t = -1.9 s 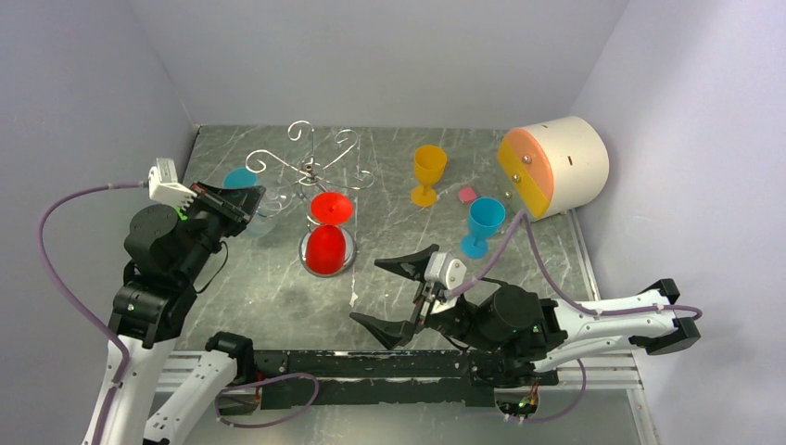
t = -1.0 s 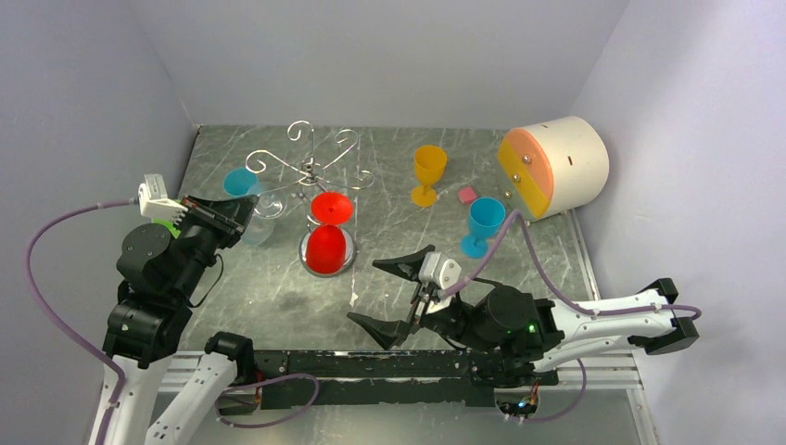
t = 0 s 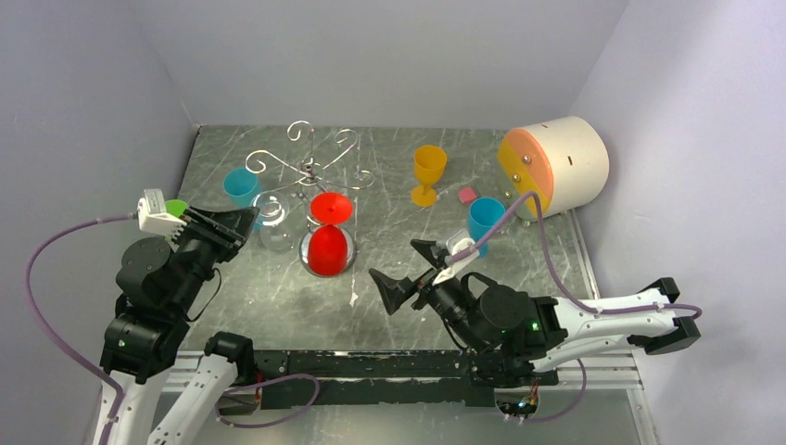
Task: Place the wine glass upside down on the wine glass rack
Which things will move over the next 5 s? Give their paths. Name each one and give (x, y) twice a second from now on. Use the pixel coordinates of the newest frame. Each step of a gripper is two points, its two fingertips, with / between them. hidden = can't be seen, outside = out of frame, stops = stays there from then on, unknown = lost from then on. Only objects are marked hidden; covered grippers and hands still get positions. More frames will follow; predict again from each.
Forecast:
blue plastic wine glass: (483, 226) (483, 226) (483, 226) (483, 226) (482, 224) (481, 224) (481, 224) (481, 224) (479, 223) (465, 210) (425, 217)
robot's left gripper: (251, 214)/(258, 208) (224, 240)/(252, 225) (229, 259)/(260, 251) (231, 259)/(262, 252) (224, 254)/(259, 260) (239, 247)/(273, 262) (249, 242)/(280, 261) (242, 243)/(275, 265) (241, 240)/(273, 264) (259, 237)/(290, 276) (272, 248)/(295, 298)
robot's right gripper: (372, 267)/(411, 240) (404, 207)/(448, 199) (467, 186)/(485, 187) (475, 202)/(486, 203) (471, 207)/(481, 208) (473, 200)/(485, 201) (467, 205)/(478, 206) (468, 210)/(476, 210) (470, 213)/(470, 213) (462, 206)/(462, 206) (454, 205)/(454, 205)

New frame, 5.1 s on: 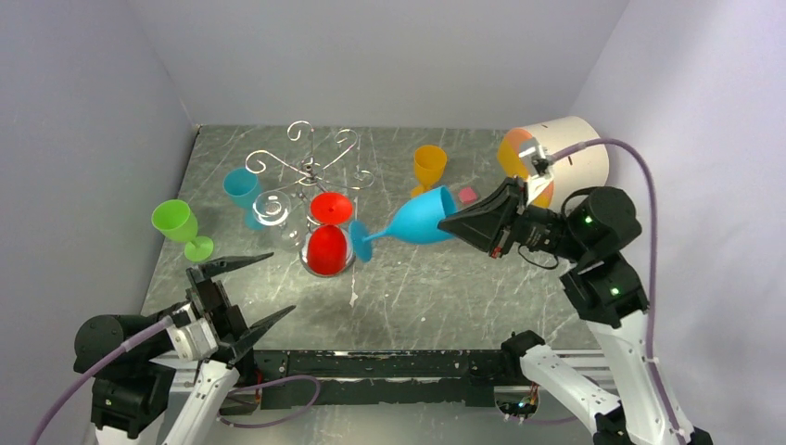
blue plastic wine glass: (410, 222) (388, 240) (357, 266) (355, 264) (354, 264) (322, 234) (290, 206) (280, 203) (283, 208) (304, 200) (340, 177)
robot's left gripper: (274, 255)/(294, 304) (290, 273)/(297, 313) (298, 272)/(302, 308) (302, 293)/(302, 304) (302, 301)/(302, 303) (295, 293)/(296, 295) (286, 270)/(286, 270) (279, 271)/(280, 272) (280, 276)/(280, 276) (276, 270)/(282, 287) (259, 246)/(287, 299)
robot's right gripper: (439, 219)/(439, 219) (423, 229)/(423, 229) (386, 251)/(386, 250) (382, 248)/(382, 248) (381, 246)/(381, 245) (393, 246)/(392, 220) (383, 227)/(388, 203) (330, 264)/(333, 236) (303, 284)/(304, 268) (306, 273)/(307, 272) (339, 219)/(340, 218)

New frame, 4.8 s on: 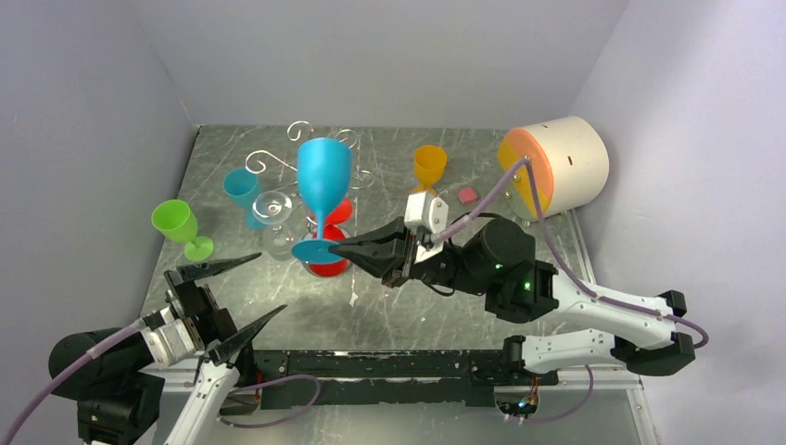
blue plastic wine glass: (323, 192) (378, 145) (385, 144) (380, 155) (371, 162) (362, 169) (354, 174) (353, 180) (357, 184) (362, 184) (371, 180)
robot's left gripper: (262, 254)/(285, 303) (249, 248)/(282, 294) (240, 242)/(275, 270) (253, 247)/(285, 268) (260, 248)/(290, 268) (261, 244)/(291, 264) stops
robot's right gripper: (330, 244)/(330, 243) (358, 177)/(359, 177) (388, 142)/(388, 142) (384, 148)/(384, 148) (377, 149)/(377, 149) (367, 156)/(368, 156) (360, 162)/(361, 162) (357, 168)/(357, 168) (364, 172)/(364, 172) (368, 171)/(368, 171) (378, 168)/(378, 169)

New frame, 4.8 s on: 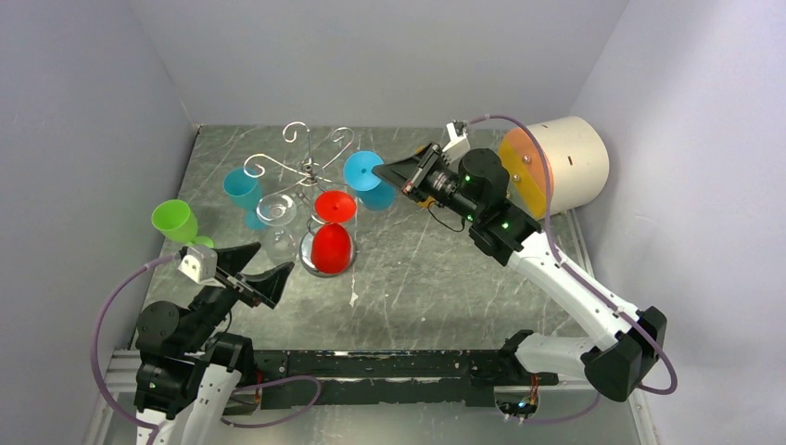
blue plastic wine glass: (370, 181) (374, 180) (380, 196) (365, 202) (371, 197) (367, 200) stops
robot's left gripper: (260, 243)/(291, 260) (260, 243)/(290, 260) (260, 243)/(290, 260) (260, 243)/(291, 261) (262, 244)/(292, 262) (253, 242)/(285, 263) (223, 253)/(260, 283) (216, 259)/(255, 289) (216, 259)/(255, 289) (217, 260)/(257, 292) (222, 260)/(261, 294)
robot's right gripper: (375, 169)/(375, 169) (380, 165)/(380, 166) (383, 161)/(385, 163) (383, 164)/(387, 167) (400, 165)/(413, 171) (418, 163)/(441, 165) (416, 164)/(433, 159) (407, 156)/(422, 151) (413, 166)/(420, 163) (416, 165)/(418, 164) (423, 166)/(423, 166)

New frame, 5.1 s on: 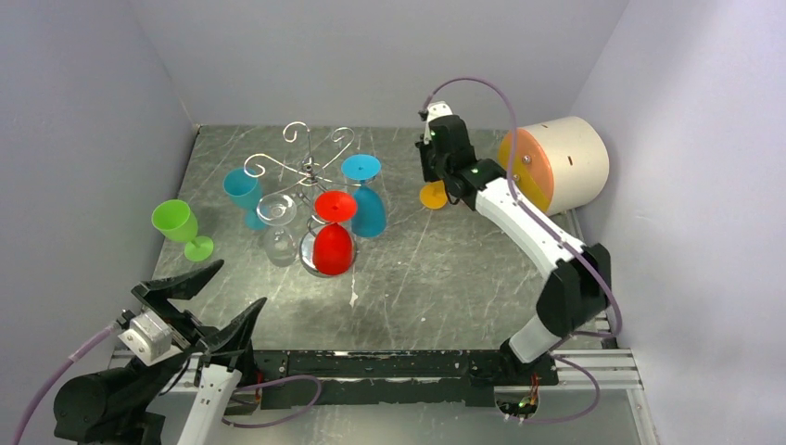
orange plastic wine glass: (438, 173) (446, 179) (452, 212) (421, 247) (393, 263) (377, 262) (358, 268) (346, 267) (338, 264) (317, 243) (291, 221)
robot's left gripper: (224, 260)/(263, 295) (232, 259)/(271, 296) (254, 260)/(286, 304) (275, 269)/(297, 317) (291, 288)/(300, 334) (299, 285)/(303, 328) (306, 281)/(307, 321) (307, 297)/(306, 317) (305, 314)/(304, 316) (303, 303)/(303, 304) (293, 284)/(293, 285)
robot's right gripper: (427, 164)/(427, 163) (442, 166)/(443, 166) (458, 203)/(459, 203) (436, 238)/(436, 238) (413, 244)/(413, 244) (405, 237)/(405, 237) (379, 243)/(379, 243) (363, 245)/(363, 245) (362, 238)/(362, 232) (380, 241)/(382, 222) (375, 235)/(381, 214)

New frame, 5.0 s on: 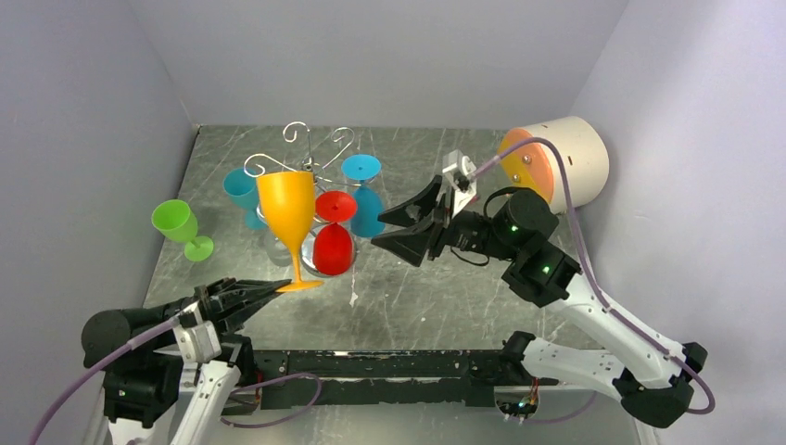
orange plastic wine glass: (289, 219) (274, 211) (270, 216) (273, 220) (310, 162) (361, 104) (377, 98) (362, 101) (348, 103) (343, 113) (340, 119)
robot's left gripper: (291, 283)/(291, 284) (283, 278)/(283, 279) (282, 284)/(282, 285) (278, 274)/(286, 292) (264, 255)/(291, 307) (264, 253)/(293, 299) (269, 246)/(298, 281) (265, 237)/(293, 264) (237, 233)/(272, 248) (216, 237)/(254, 245) (215, 238)/(254, 245)
robot's right gripper: (372, 237)/(378, 216) (335, 277)/(336, 250) (306, 281)/(307, 272) (309, 279)/(309, 279) (330, 234)/(330, 233) (354, 152)/(354, 151) (375, 112)/(375, 112) (364, 106)/(364, 106) (353, 106)/(353, 106) (346, 114)/(346, 114) (345, 125)/(345, 125)

